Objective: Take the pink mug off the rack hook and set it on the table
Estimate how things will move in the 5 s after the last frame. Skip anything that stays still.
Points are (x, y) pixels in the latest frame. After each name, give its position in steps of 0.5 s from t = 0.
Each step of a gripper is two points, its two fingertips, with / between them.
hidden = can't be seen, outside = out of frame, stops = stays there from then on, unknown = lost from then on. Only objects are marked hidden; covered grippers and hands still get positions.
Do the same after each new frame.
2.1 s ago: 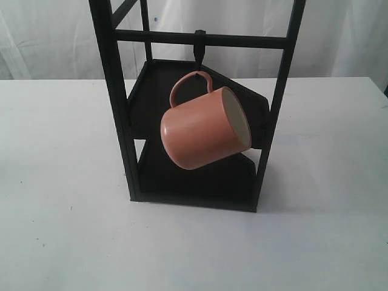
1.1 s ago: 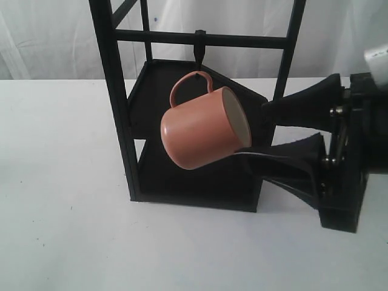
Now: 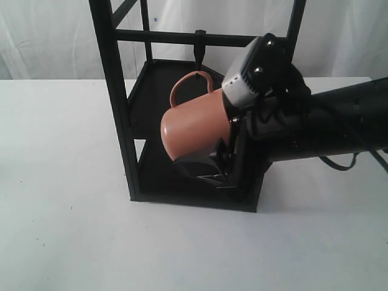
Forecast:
pink mug: (205, 124) (202, 123) (202, 113) (201, 93) (240, 196) hidden hidden hidden hidden hidden hidden
black shelf rack with hook: (196, 107) (196, 107) (202, 105) (208, 103) (211, 103) stops
robot's right gripper: (178, 168)/(200, 131) (172, 159)/(189, 133) (169, 138)/(175, 132) (170, 121)/(177, 115) (163, 196)/(168, 187) (379, 246)/(386, 237) (386, 226)/outside (386, 227)/outside outside outside outside

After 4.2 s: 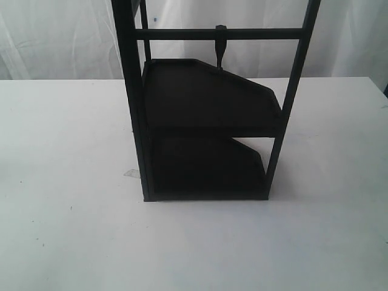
pink mug: hidden hidden hidden hidden hidden hidden hidden (355, 206) (326, 213) (288, 217) (273, 215)
robot's right gripper: outside outside outside outside outside outside outside (367, 212)/(374, 211) (293, 226)/(298, 221) (255, 241)/(260, 235) (251, 237)/(255, 231)

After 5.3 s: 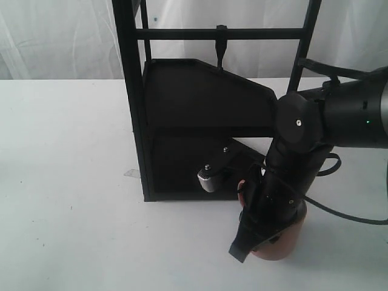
robot's right gripper: (251, 247)/(256, 241) (250, 249)/(254, 243) (243, 256)/(257, 238) (241, 244)/(257, 225) (249, 221)/(267, 202) (307, 216)/(307, 216) (368, 197)/(368, 197) (385, 167)/(385, 167) (354, 240)/(354, 240) (365, 229)/(365, 228) (377, 223)/(377, 223)

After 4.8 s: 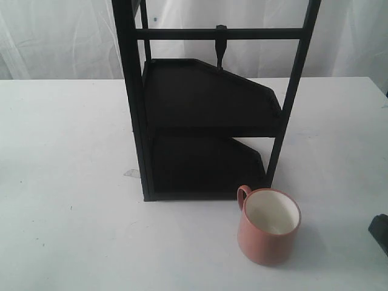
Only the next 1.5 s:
robot's right gripper: (374, 224)/(374, 224) (373, 235)/(373, 234) outside outside

